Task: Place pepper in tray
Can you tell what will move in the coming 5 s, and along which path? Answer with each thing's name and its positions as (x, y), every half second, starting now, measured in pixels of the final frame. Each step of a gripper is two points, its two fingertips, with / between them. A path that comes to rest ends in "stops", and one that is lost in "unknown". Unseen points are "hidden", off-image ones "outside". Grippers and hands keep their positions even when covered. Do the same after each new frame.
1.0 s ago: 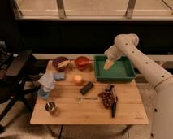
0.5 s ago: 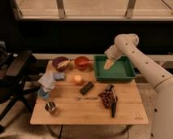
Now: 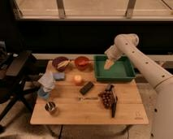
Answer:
robot's right gripper: (106, 68)/(106, 54) (106, 68)/(107, 54) (106, 68)/(107, 54) (106, 68)/(107, 54) (99, 68)/(98, 54) (92, 69)/(91, 55) (92, 68)/(91, 55) (93, 68)/(92, 56) (92, 65)/(92, 60) (92, 65)/(91, 61) (92, 67)/(91, 57)

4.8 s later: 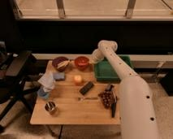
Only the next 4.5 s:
red chili pepper: (85, 63) (85, 63) (85, 63) (85, 63) (84, 63) (84, 62) (85, 58) (95, 57) (109, 58) (114, 60)
robot's right gripper: (92, 66)/(91, 58) (92, 69)/(90, 55) (92, 69)/(90, 56) (90, 71)/(88, 58) (90, 69)/(89, 62) (90, 65)/(90, 64) (91, 60)/(91, 59) (100, 58)/(100, 57) (114, 63)/(115, 58) (117, 67)/(120, 58)

